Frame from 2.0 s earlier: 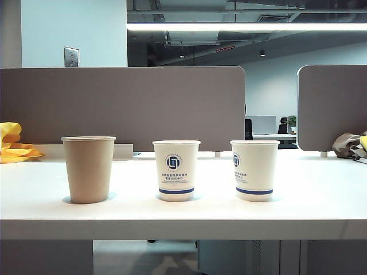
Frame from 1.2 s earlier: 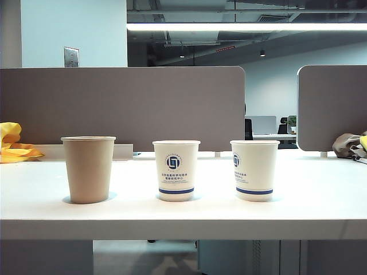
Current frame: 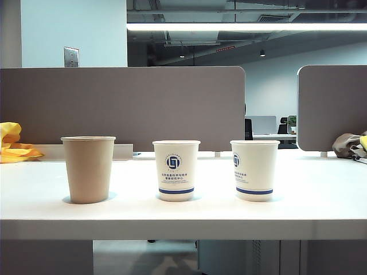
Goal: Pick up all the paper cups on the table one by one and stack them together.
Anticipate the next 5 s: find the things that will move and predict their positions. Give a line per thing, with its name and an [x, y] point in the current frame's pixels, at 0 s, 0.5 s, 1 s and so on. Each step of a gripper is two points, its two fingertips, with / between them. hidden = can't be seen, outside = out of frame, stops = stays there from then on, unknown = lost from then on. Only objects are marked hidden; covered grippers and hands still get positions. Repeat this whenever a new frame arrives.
white paper cup with blue logo: [255, 170] [255, 170] [255, 170] [255, 170] [255, 170] [255, 170] [255, 166] [258, 156] [222, 128] [182, 105] [177, 143]
robot's left gripper: outside outside [17, 47]/[17, 47] [51, 14]/[51, 14] [73, 5]/[73, 5] [106, 36]/[106, 36] [112, 39]/[112, 39] [108, 47]/[108, 47] [97, 59]/[97, 59] [83, 69]/[83, 69] [77, 74]/[77, 74]
robot's right gripper: outside outside [325, 23]/[326, 24] [278, 98]/[279, 98] [268, 120]/[273, 121] [264, 135]/[274, 137] [266, 159]/[271, 160] [268, 154]/[270, 154] [205, 80]/[206, 80] [189, 93]/[191, 93] [182, 119]/[184, 120]

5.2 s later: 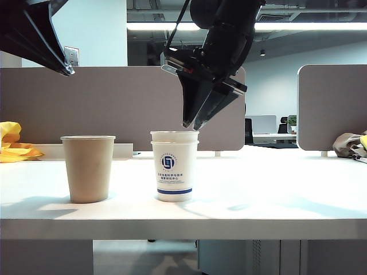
white paper cup with blue logo: [175, 162] [176, 162] [178, 160] [179, 159] [179, 158] [181, 161] [182, 162] [180, 160] [141, 86] [105, 83] [97, 111]
white paper cup with blue logo: [175, 171] [176, 171] [177, 170] [178, 169] [178, 169] [181, 171] [182, 171] [180, 170] [138, 95] [103, 93] [94, 120]
robot's left gripper: [73, 78]/[73, 78] [72, 78]/[72, 78] [67, 83]/[67, 83] [67, 83]/[67, 83] [67, 82]/[67, 82] [68, 82]/[68, 82] [68, 82]/[68, 82] [67, 82]/[67, 82] [48, 78]/[48, 78] [13, 70]/[13, 70] [5, 74]/[5, 74]
robot's right gripper: [181, 129]/[191, 132] [189, 133]/[205, 136] [188, 156]/[204, 158] [188, 162]/[197, 163] [187, 141]/[188, 141] [187, 140]/[193, 141] [187, 151]/[192, 151] [189, 150]/[191, 151] [153, 77]/[155, 78] [112, 68]/[114, 69] [108, 101]/[110, 101]

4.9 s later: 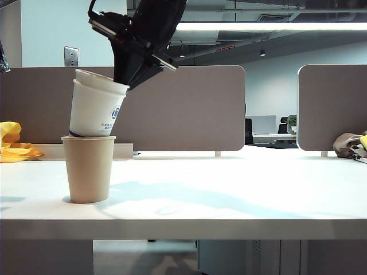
white paper cup with blue logo: [96, 105] [97, 134] [83, 154] stops
white paper cup with blue logo: [94, 115] [96, 143] [83, 164] stops
robot's left gripper: [5, 74]/[5, 74] [4, 75]/[4, 75] [4, 74]/[4, 74] outside outside outside outside outside outside outside outside
robot's right gripper: [107, 95]/[109, 96] [107, 123]/[109, 124] [103, 119]/[118, 123] [133, 5]/[134, 6] outside outside outside outside outside outside outside

